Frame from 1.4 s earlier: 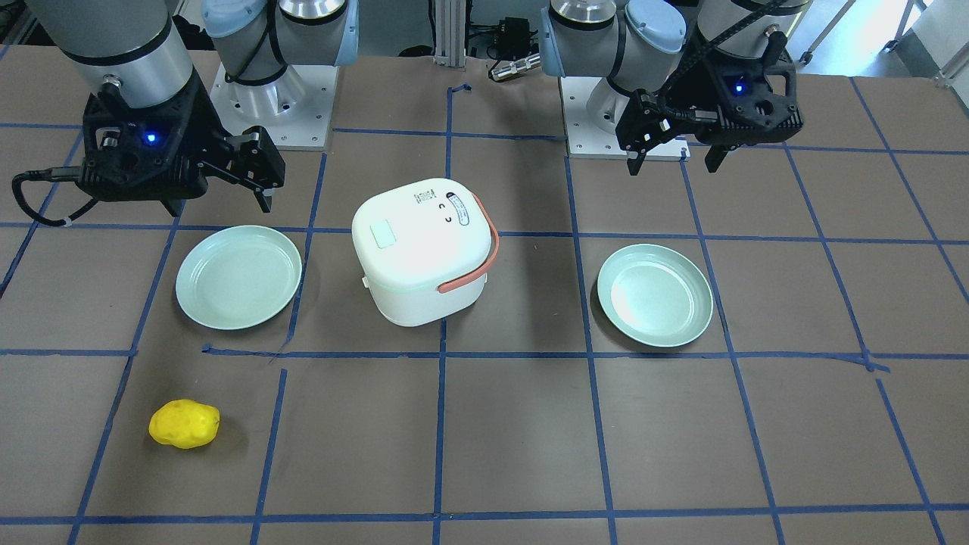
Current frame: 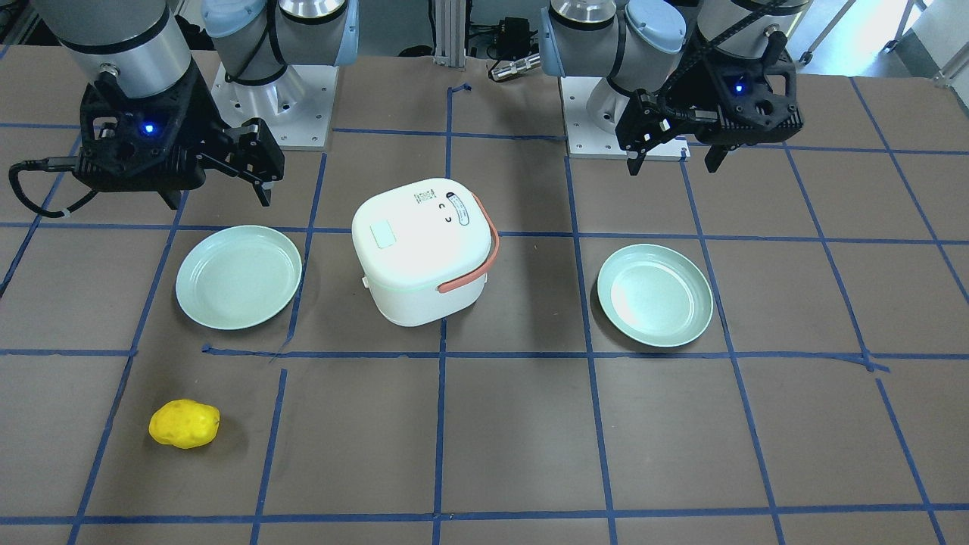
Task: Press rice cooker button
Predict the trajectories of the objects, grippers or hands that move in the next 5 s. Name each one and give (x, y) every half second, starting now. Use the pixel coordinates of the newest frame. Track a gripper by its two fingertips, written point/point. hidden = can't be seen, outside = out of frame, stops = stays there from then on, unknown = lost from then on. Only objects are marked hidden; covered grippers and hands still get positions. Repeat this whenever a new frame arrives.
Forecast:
robot's right gripper: (225, 230)/(123, 237) (227, 229)/(126, 236) (227, 227)/(132, 234) (227, 229)/(139, 235) (231, 229)/(157, 235) (248, 233)/(231, 235) (297, 229)/(297, 229) (339, 236)/(339, 236) (350, 247)/(350, 247) (352, 253)/(352, 253) (353, 259)/(353, 259)

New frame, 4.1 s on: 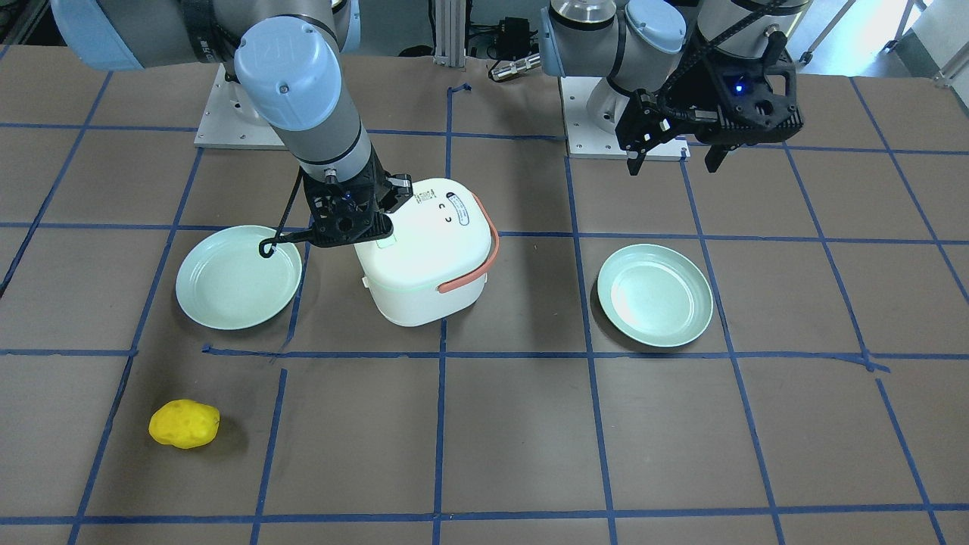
white rice cooker: (424, 251) (424, 251) (425, 250) (426, 249) (428, 241) (430, 233) stops
robot's right gripper: (351, 249)/(351, 249) (352, 255)/(352, 255) (354, 260)/(354, 260) (359, 256)/(359, 256) (374, 236)/(328, 237) (326, 243)/(231, 245) (227, 272)/(123, 284) (188, 271)/(82, 280) (205, 255)/(103, 258) (216, 255)/(115, 258) (216, 255)/(115, 258)

